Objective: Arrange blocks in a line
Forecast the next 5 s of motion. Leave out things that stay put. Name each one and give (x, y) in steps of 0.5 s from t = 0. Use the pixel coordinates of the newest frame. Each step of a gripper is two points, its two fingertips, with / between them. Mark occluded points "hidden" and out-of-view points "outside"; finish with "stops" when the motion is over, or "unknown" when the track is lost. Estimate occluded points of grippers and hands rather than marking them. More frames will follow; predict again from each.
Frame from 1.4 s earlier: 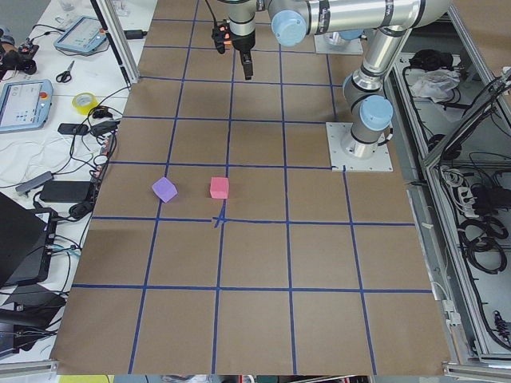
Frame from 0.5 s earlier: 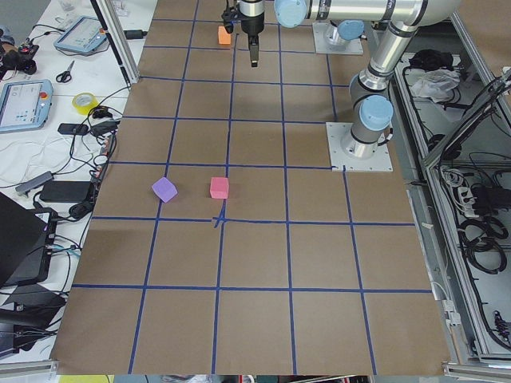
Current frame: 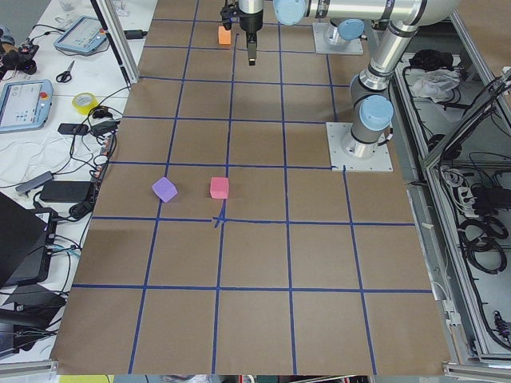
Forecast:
robot's left gripper: (252, 66)/(251, 50) (245, 69)/(245, 53) (247, 66)/(246, 51) (244, 65)/(244, 50) stops
robot's right gripper: outside outside outside outside outside outside (234, 7)/outside (224, 19)/(224, 9) (221, 27)/(222, 17) (221, 33)/(223, 22) (222, 38)/(224, 28)

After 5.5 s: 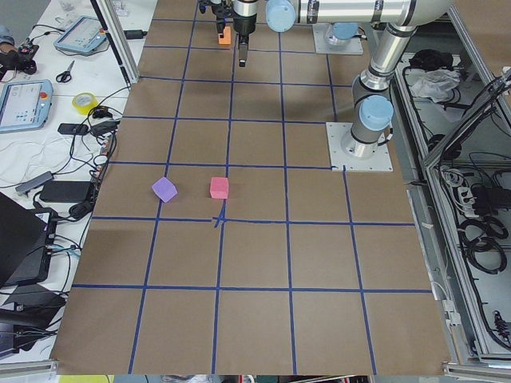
orange block: (224, 35) (224, 36) (224, 37) (220, 45) (216, 54) (213, 65) (210, 76) (209, 82) stops
robot's left gripper: (242, 67)/(242, 53) (243, 69)/(243, 54) (243, 70)/(243, 55) (243, 71)/(243, 57) (244, 69)/(244, 55) (246, 67)/(246, 53) (246, 69)/(246, 54) (245, 68)/(245, 54) (244, 70)/(244, 55) (241, 71)/(241, 57) (224, 75)/(223, 60)
robot's right gripper: (223, 40)/(224, 29) (224, 42)/(225, 32) (223, 42)/(224, 36) (217, 43)/(219, 37) (213, 60)/(217, 53) (211, 80)/(213, 73) (208, 87)/(209, 79) (208, 88)/(209, 80) (208, 87)/(210, 75) (208, 64)/(211, 52) (216, 20)/(219, 10)

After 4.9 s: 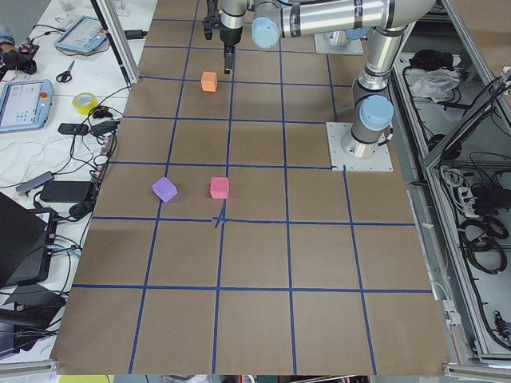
orange block: (209, 82) (209, 82) (209, 82) (207, 84) (197, 92) (187, 99) (184, 124) (186, 162) (188, 174) (191, 184) (191, 186)
robot's left gripper: (227, 74)/(227, 59) (215, 76)/(214, 61) (210, 81)/(209, 66) (209, 86)/(208, 71) (208, 88)/(207, 76) (192, 93)/(193, 84) (181, 130)/(181, 120) (187, 168)/(185, 157) (192, 183)/(190, 172) (193, 189)/(190, 178) (191, 194)/(189, 183)
robot's right gripper: (212, 26)/(215, 15) (239, 9)/outside (246, 7)/outside (244, 4)/outside outside outside stops

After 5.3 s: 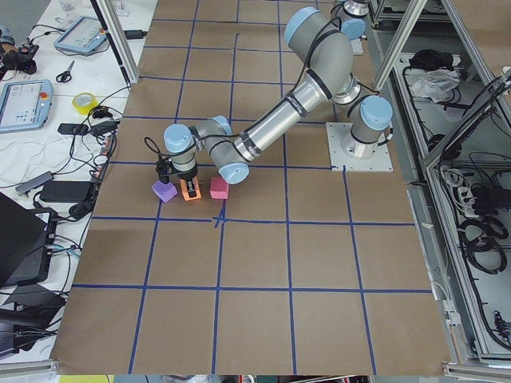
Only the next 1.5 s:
robot's left gripper: (194, 195)/(191, 180) (192, 153)/(191, 135) (206, 108)/(205, 91) (222, 67)/(223, 52)

